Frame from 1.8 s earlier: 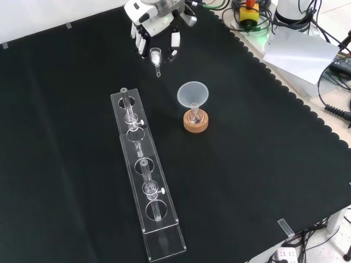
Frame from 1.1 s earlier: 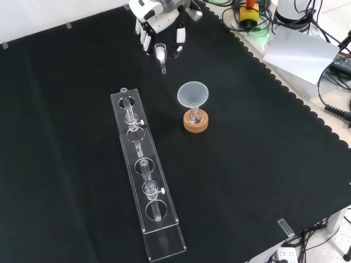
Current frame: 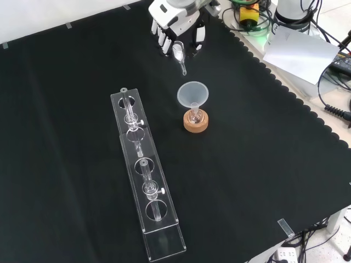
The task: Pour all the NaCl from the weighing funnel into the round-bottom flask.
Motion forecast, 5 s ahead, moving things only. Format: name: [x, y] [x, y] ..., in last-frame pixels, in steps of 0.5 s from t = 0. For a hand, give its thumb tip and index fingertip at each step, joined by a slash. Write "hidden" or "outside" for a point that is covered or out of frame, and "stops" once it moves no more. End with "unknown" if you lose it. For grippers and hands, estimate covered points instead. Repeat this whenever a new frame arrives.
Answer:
glass weighing funnel: [179, 56] [181, 59] [182, 62] [183, 62] [183, 62] [182, 62] [181, 62] [185, 66] stops
five-fingered robot hand: [194, 55]/[168, 55] [194, 58]/[169, 59] [196, 60]/[172, 62] [196, 60]/[172, 63] [196, 60]/[172, 64] [196, 59]/[171, 64] [195, 59]/[170, 64] [198, 63]/[174, 68] stops

